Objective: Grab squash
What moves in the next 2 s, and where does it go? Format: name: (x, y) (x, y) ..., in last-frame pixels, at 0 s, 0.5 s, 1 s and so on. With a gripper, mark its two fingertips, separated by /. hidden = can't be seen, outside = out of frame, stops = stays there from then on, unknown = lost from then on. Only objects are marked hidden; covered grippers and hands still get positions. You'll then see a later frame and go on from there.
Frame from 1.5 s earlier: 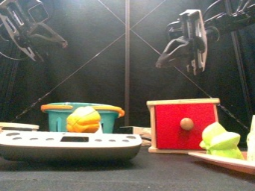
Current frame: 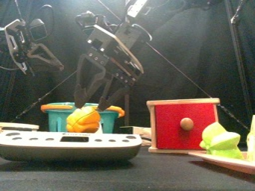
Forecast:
orange toy squash: (83, 120) (83, 120) (83, 120) (81, 121) (82, 112)
right gripper: (78, 107)/(100, 110) (75, 118)/(100, 117) (71, 128)/(99, 123) (73, 129)/(98, 124) (72, 115)/(100, 116)

